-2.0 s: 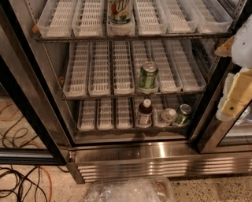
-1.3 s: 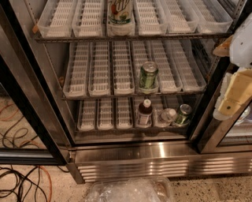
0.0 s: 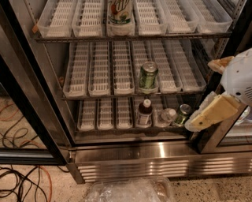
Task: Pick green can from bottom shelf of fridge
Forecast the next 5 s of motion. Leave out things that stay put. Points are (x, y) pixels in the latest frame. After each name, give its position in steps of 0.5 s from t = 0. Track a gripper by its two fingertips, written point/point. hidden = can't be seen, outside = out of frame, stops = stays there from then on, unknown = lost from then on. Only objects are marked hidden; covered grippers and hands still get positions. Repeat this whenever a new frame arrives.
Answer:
robot gripper: (187, 127)/(209, 64) (173, 130)/(203, 71) (163, 131)/(200, 76) (157, 130)/(198, 79) (155, 130)/(200, 83) (153, 130)/(202, 86) (150, 130)/(203, 92) (149, 132)/(202, 99) (154, 136)/(209, 109) (152, 136)/(206, 109) (152, 137)/(206, 110)

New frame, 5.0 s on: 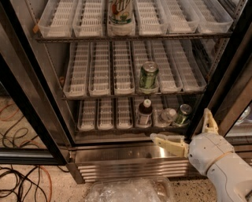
robot gripper: (152, 137)/(206, 110) (152, 143)/(209, 120) (149, 149)/(207, 130) (151, 151)/(209, 133) (152, 152)/(207, 136) (152, 153)/(204, 138) (152, 153)/(200, 141) (153, 152)/(199, 140) (154, 150)/(198, 140) (155, 148)/(197, 139) (156, 143)/(198, 137)

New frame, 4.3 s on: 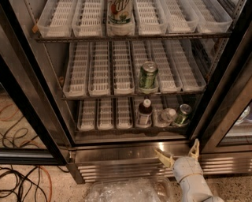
robot gripper: (155, 150)/(197, 140) (156, 145)/(197, 137) (157, 140)/(198, 135) (158, 136)/(199, 133) (161, 132)/(202, 130) (163, 129)/(204, 129) (168, 127)/(199, 127) (172, 126)/(194, 125) (171, 126)/(195, 126) (171, 125)/(194, 125) (172, 125)/(192, 124)

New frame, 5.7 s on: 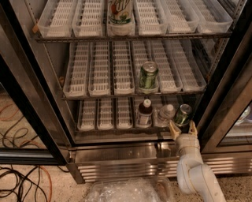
green soda can: (183, 115) (183, 115) (183, 115) (183, 114) (182, 114) (182, 114) (182, 114) (182, 114) (183, 113) (183, 110) (187, 109)
robot gripper: (171, 122)/(192, 121) (171, 118)/(192, 118) (172, 115)/(192, 116) (173, 113)/(192, 113) (172, 112)/(192, 112) (174, 112)/(191, 111) (174, 112)/(191, 111) (174, 111)/(191, 111) (174, 110)/(192, 110) (174, 108)/(193, 109) (177, 106)/(197, 107)

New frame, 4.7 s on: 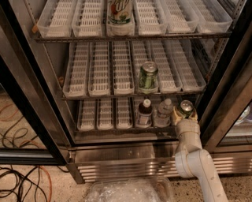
green soda can: (184, 110) (188, 109) (191, 110) (193, 114) (190, 125) (179, 134) (177, 140) (178, 142) (175, 142) (168, 143) (157, 145)
robot gripper: (175, 107)/(195, 108) (178, 106)/(198, 107) (181, 107)/(202, 108) (182, 113)/(204, 111) (178, 126)/(200, 120) (168, 136)/(188, 128) (166, 144)/(187, 133) (167, 148)/(188, 134) (163, 148)/(185, 133) (156, 149)/(177, 133) (145, 152)/(165, 133)

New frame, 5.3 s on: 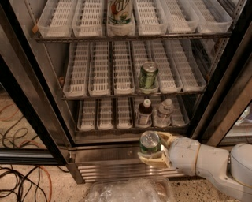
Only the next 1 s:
green soda can: (150, 146) (152, 143) (156, 137)
robot gripper: (139, 155)/(157, 133) (140, 152)/(159, 128) (143, 148)/(163, 122)

